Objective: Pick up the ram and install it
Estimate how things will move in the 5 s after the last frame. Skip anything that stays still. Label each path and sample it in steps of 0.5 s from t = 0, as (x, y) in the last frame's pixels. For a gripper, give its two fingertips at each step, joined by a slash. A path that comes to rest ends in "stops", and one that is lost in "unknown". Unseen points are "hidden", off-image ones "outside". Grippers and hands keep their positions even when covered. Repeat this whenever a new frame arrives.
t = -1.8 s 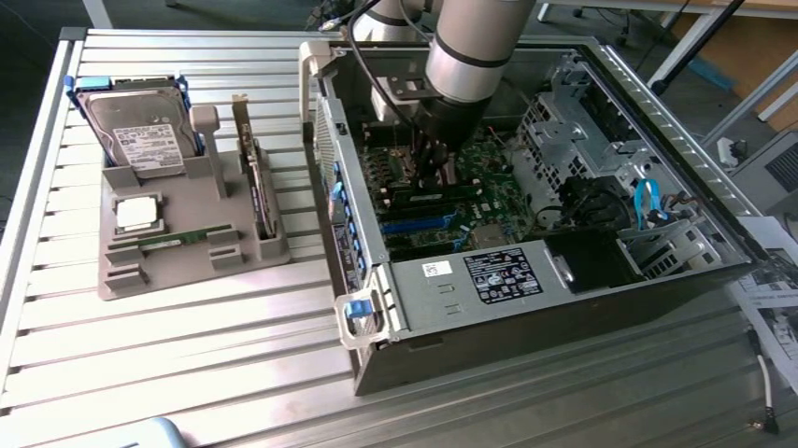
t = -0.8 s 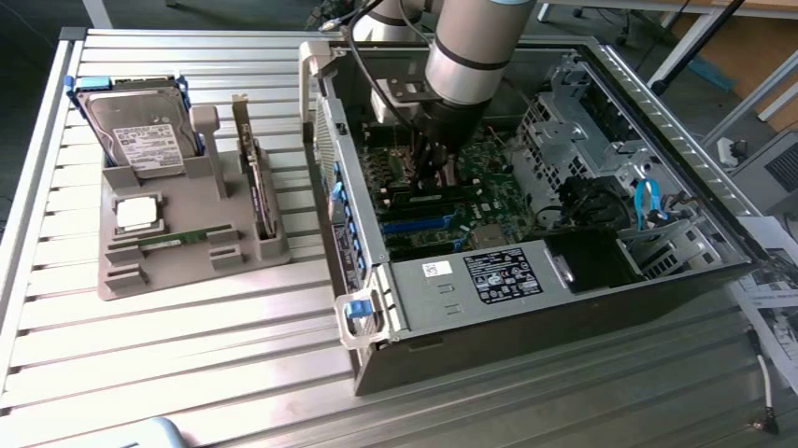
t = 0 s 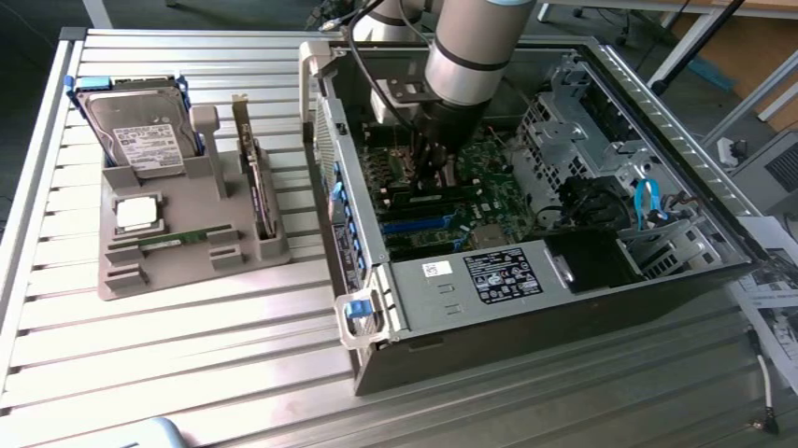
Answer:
gripper: (419, 194)/(419, 195) (418, 195)/(418, 196) (419, 194)/(419, 194) (420, 190)/(420, 190) (423, 184)/(423, 184) (425, 178)/(425, 178) (428, 171)/(428, 171) (430, 164)/(430, 164) (433, 156)/(433, 157) (436, 149)/(436, 149) (438, 145)/(438, 145)

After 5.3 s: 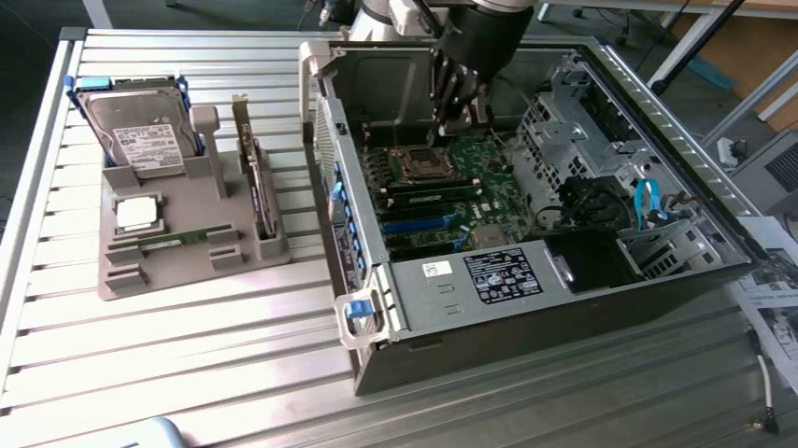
gripper: (439, 142)/(439, 142) (441, 137)/(441, 137) (442, 133)/(442, 133) (443, 133)/(443, 133) (453, 132)/(453, 133) (467, 131)/(468, 132) (478, 131)/(478, 131) stops

